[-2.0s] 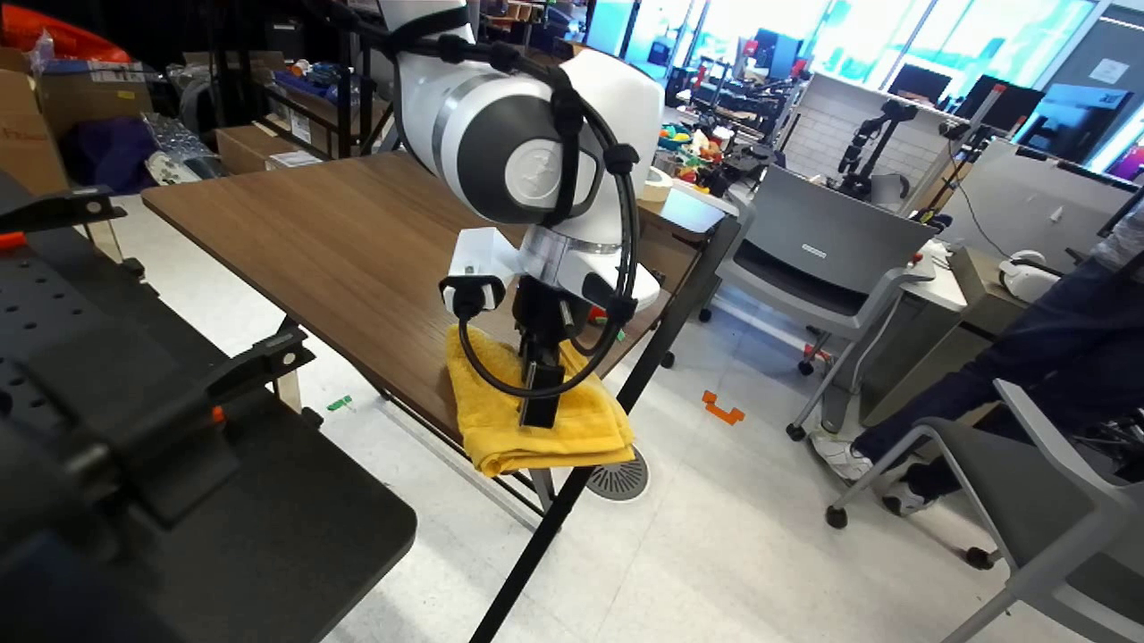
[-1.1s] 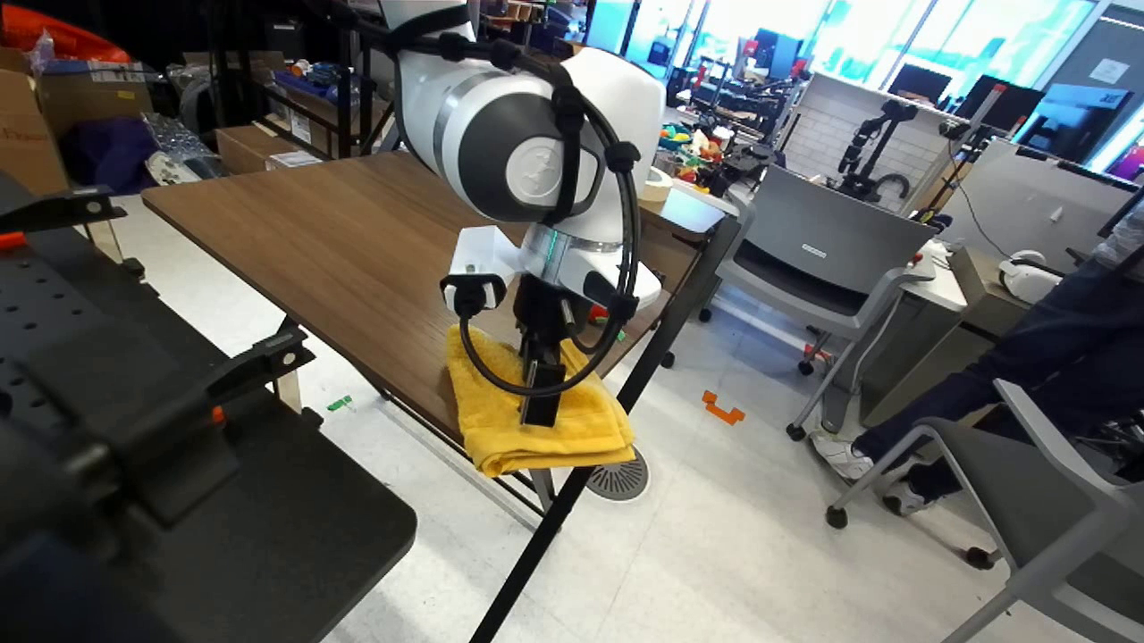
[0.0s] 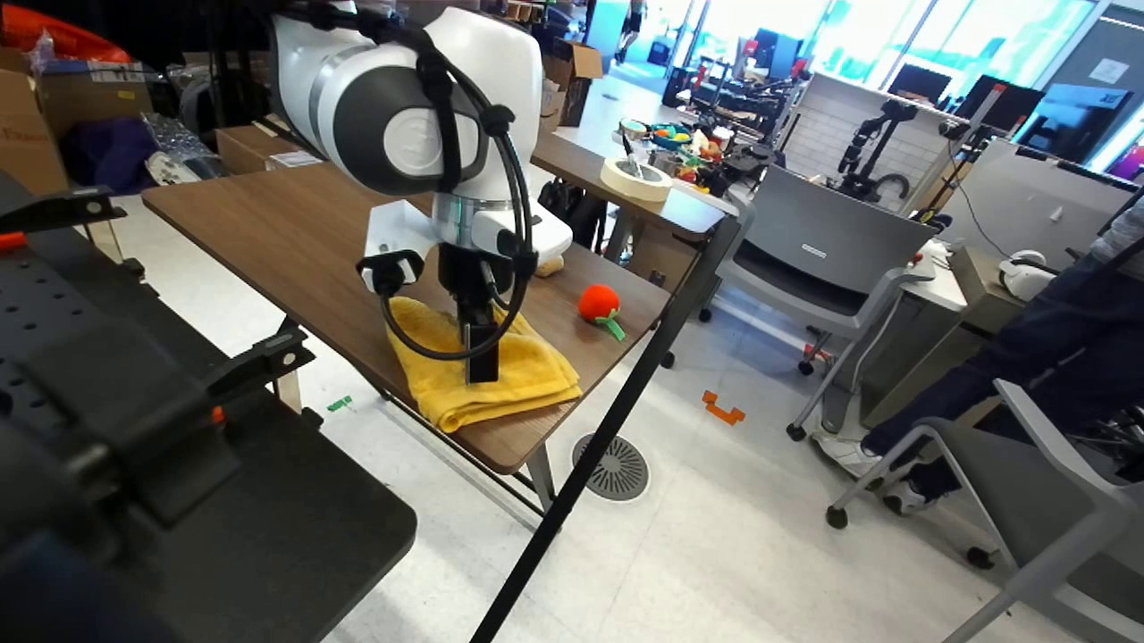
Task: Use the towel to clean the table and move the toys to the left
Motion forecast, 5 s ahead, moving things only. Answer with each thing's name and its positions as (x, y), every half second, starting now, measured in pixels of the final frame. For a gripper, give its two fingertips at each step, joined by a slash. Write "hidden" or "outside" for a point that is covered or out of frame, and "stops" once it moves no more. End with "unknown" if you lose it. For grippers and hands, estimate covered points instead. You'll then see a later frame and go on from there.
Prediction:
yellow towel: (475, 363) (434, 318) (354, 264) (392, 279) (429, 294) (447, 301) (386, 278) (333, 255) (286, 223) (315, 229) (380, 251)
gripper: (477, 385)/(466, 340) (440, 338)/(423, 301) (368, 284)/(344, 254) (464, 331)/(445, 297) (542, 390)/(523, 348) (442, 309)/(413, 278) (363, 279)/(328, 253) (362, 278)/(326, 252) (278, 227)/(227, 201) (344, 241)/(300, 213) (418, 273)/(381, 240)

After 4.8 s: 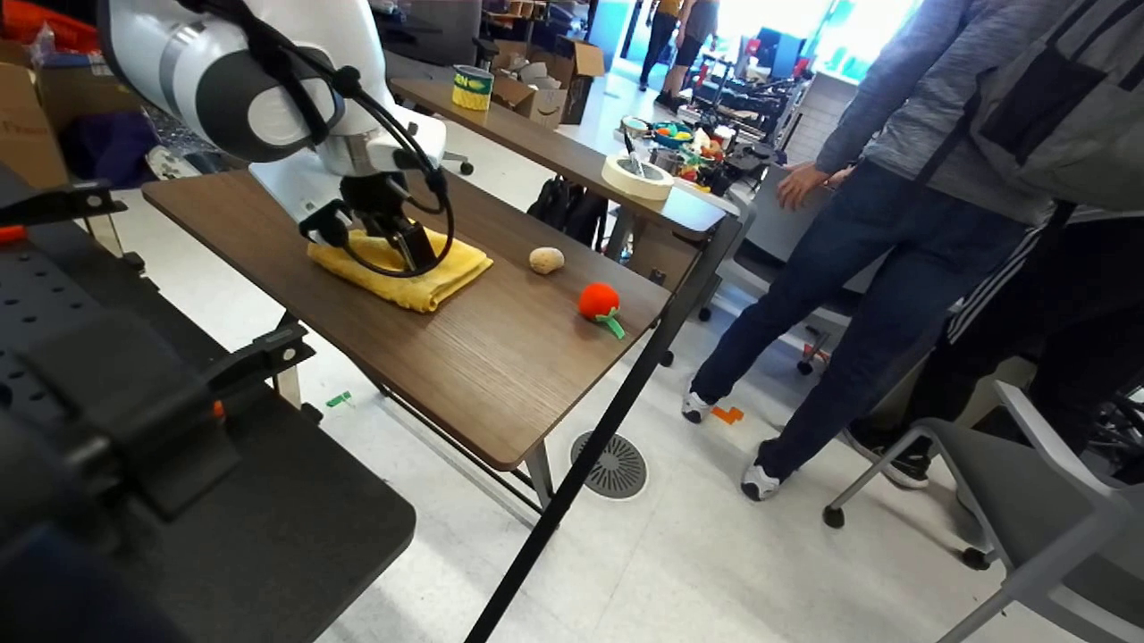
yellow towel: (400, 266) (349, 228) (309, 197) (314, 198) (319, 199) stops
gripper: (416, 275)/(379, 242) (362, 228)/(318, 201) (360, 182)/(319, 161) (423, 240)/(390, 214) (383, 181)/(343, 153) (445, 157)/(413, 130) (468, 162)/(438, 135) (530, 159)/(509, 128) (589, 225)/(578, 196) (569, 223)/(558, 196) (567, 240)/(543, 212)

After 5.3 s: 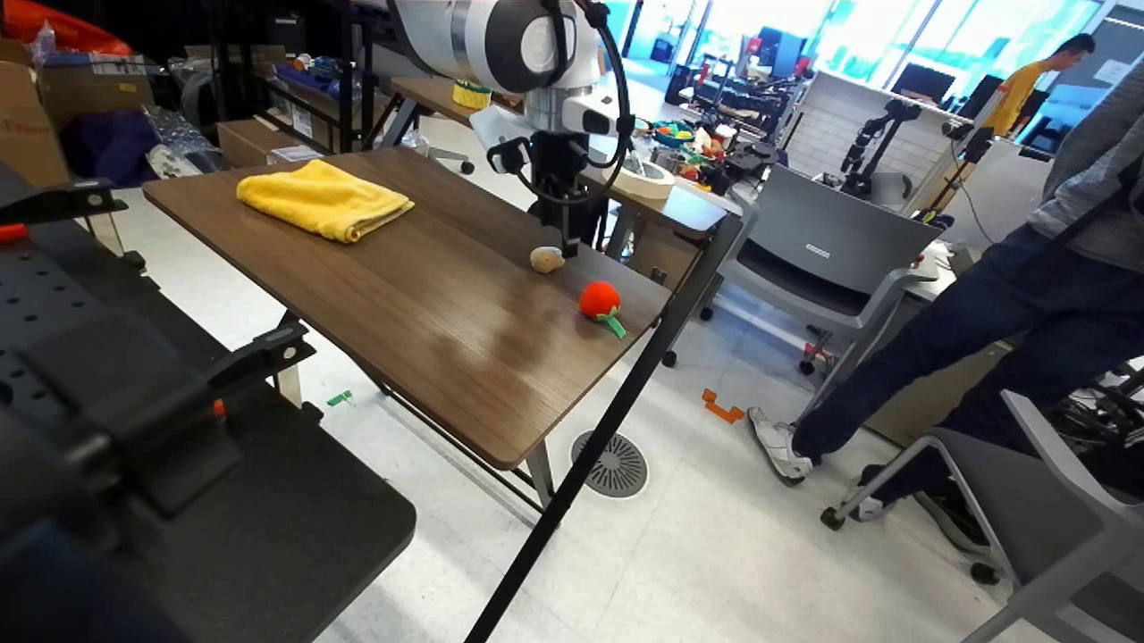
beige potato toy: (547, 261) (552, 262) (549, 260) (548, 256) (549, 245) (534, 227) (480, 154) (430, 138) (419, 164) (435, 178) (439, 180)
gripper: (570, 254)/(549, 226) (588, 290)/(569, 260) (577, 275)/(559, 244) (549, 255)/(534, 228) (539, 254)/(535, 244) (526, 235)/(525, 233) (464, 157)/(462, 155) (421, 146)/(420, 143) (403, 171)/(402, 169) (433, 182)/(421, 170) (547, 209)/(531, 189)

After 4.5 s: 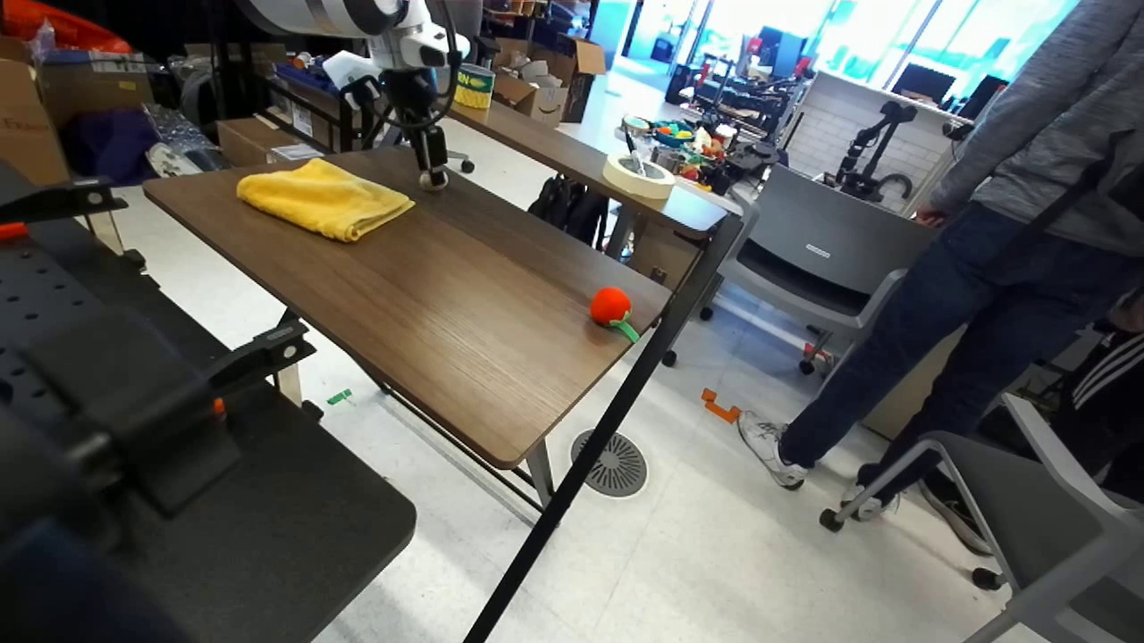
red plush toy with green stem: (613, 311) (613, 311) (612, 312) (607, 316) (605, 309) (602, 290) (575, 256) (537, 214) (444, 154) (420, 144) (410, 148)
gripper: (438, 183)/(425, 169) (556, 215)/(541, 195) (636, 339)/(637, 312) (625, 343)/(639, 322) (624, 318)/(639, 295) (598, 306)/(600, 282) (586, 288)/(584, 276) (537, 228)/(531, 221) (443, 162)/(432, 157) (425, 149)/(410, 146) (411, 161)/(395, 162)

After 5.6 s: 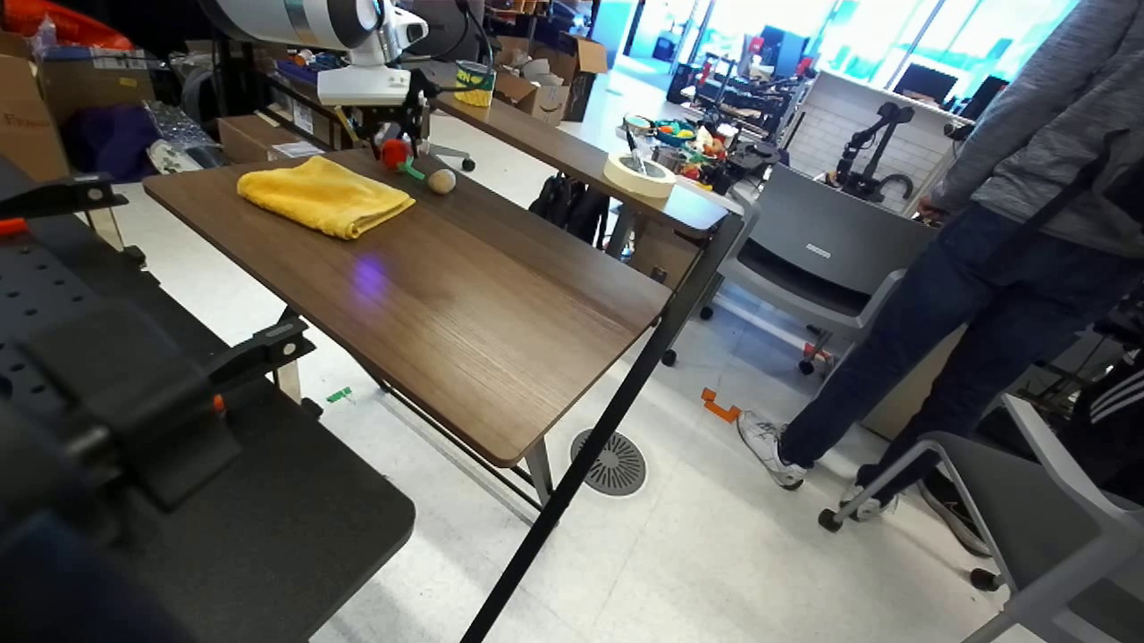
yellow towel: (324, 197) (324, 197) (324, 197) (324, 197) (324, 197) (319, 194) (347, 206) (384, 223) (421, 239) (470, 264) (495, 268)
gripper: (413, 157)/(378, 159) (404, 143)/(348, 138) (390, 170)/(329, 153) (365, 212)/(299, 200) (366, 212)/(300, 200) (336, 191)/(268, 178) (347, 219)/(284, 207) (349, 220)/(286, 208) (424, 267)/(368, 247) (484, 300)/(438, 267) (490, 296)/(446, 264)

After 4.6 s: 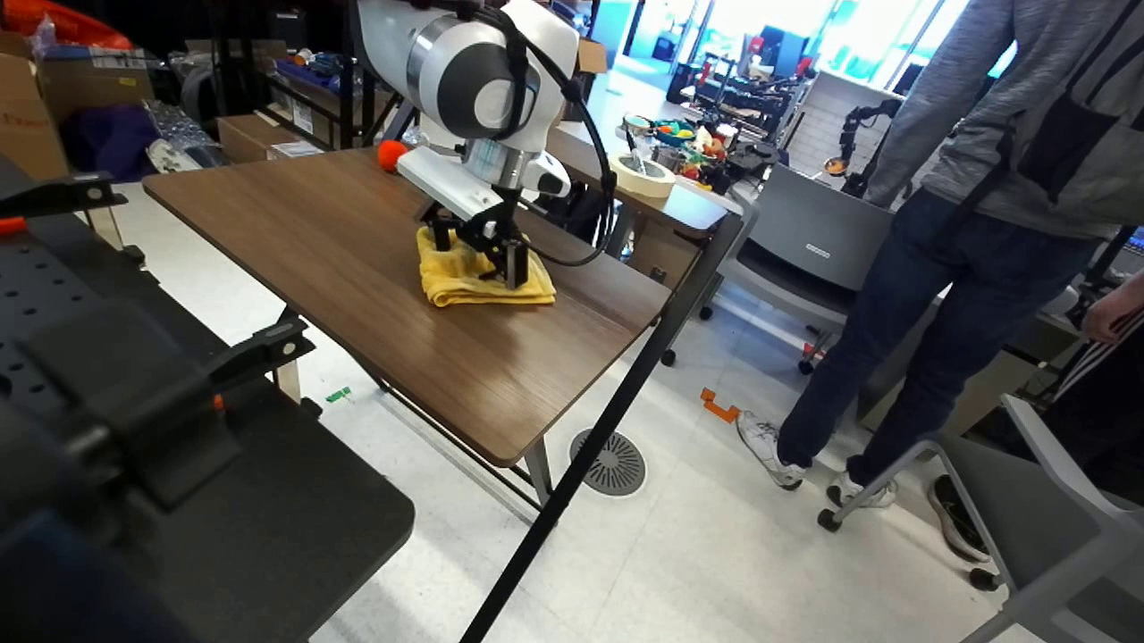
yellow towel: (479, 268) (499, 268) (522, 275) (550, 282) (571, 281) (531, 253) (520, 248) (523, 250) (528, 255) (539, 266) (552, 280)
gripper: (485, 299)/(438, 267) (499, 294)/(458, 260) (562, 297)/(536, 258) (574, 317)/(556, 278) (604, 315)/(587, 278) (559, 270)/(528, 246) (553, 264)/(515, 246) (556, 273)/(527, 254) (554, 272)/(523, 254) (586, 285)/(538, 267) (590, 292)/(538, 269)

